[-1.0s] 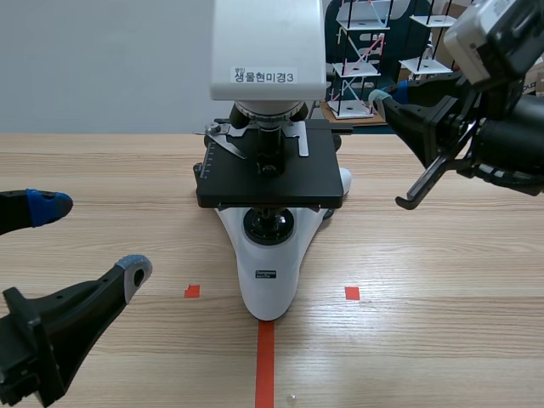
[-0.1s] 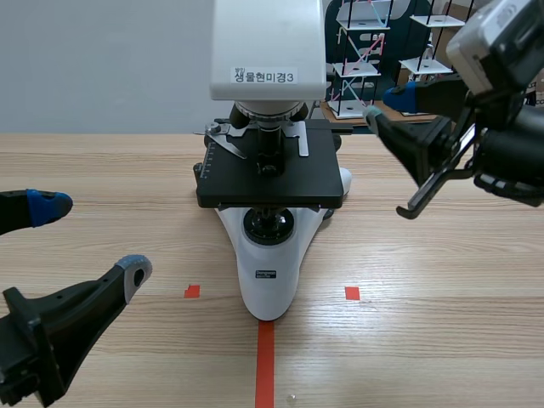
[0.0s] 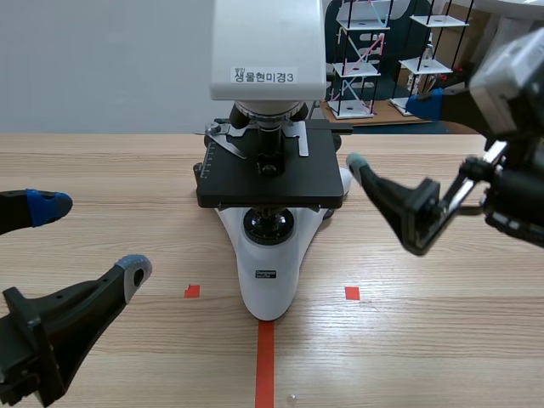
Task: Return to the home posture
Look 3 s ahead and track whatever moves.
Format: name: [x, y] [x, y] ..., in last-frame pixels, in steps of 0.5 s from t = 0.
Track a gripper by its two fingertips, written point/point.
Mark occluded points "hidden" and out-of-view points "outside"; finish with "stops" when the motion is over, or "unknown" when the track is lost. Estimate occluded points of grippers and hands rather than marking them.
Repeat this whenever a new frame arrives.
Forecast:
right gripper: [408, 105]/[352, 159] [495, 224]/[422, 300] [507, 224]/[434, 300] stops

